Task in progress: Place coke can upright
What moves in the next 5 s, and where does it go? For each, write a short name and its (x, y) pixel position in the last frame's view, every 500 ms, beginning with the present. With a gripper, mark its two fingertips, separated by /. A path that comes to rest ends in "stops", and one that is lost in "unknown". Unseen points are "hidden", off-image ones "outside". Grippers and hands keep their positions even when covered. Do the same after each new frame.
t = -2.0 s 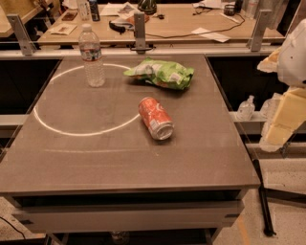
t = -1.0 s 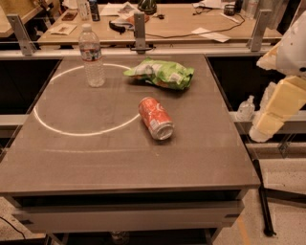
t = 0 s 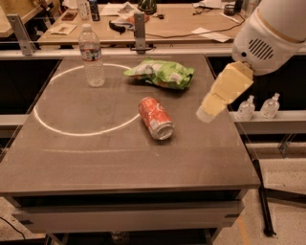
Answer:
robot gripper: (203, 117)/(237, 60) (195, 117)/(231, 62) (185, 119)/(224, 68) (163, 121)/(210, 80) (144, 121)/(198, 89) (134, 119)/(191, 93) (125, 115)/(185, 93) (122, 116)/(184, 97) (119, 120)/(182, 102) (126, 125)/(181, 110) (141, 131)/(175, 120)

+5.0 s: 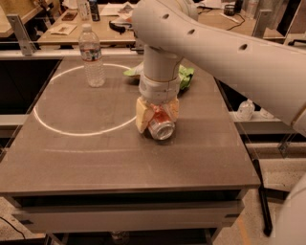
red coke can: (157, 118) (159, 117) (156, 110) (156, 99) (156, 91) (156, 82) (154, 78) (150, 77) (147, 83) (146, 86) (146, 91)
robot gripper: (141, 131)/(175, 120) (146, 131)/(174, 119) (143, 121)/(169, 109) (143, 108)/(164, 96) (143, 100)/(160, 88) (143, 92)/(156, 79) (141, 89)/(153, 76) (136, 88)/(145, 74) (135, 95)/(142, 79) (134, 96)/(141, 82) (133, 101)/(140, 87)

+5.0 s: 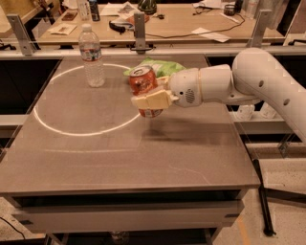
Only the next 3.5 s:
red coke can: (146, 91) (146, 98) (146, 103) (147, 107) (148, 111) (148, 114) stops
robot gripper: (133, 101)/(140, 87) (134, 108)/(140, 93) (135, 113)/(140, 98) (135, 117)/(141, 102) (136, 122)/(141, 106) (137, 128)/(142, 108) (138, 139)/(145, 106) (142, 145)/(150, 98)

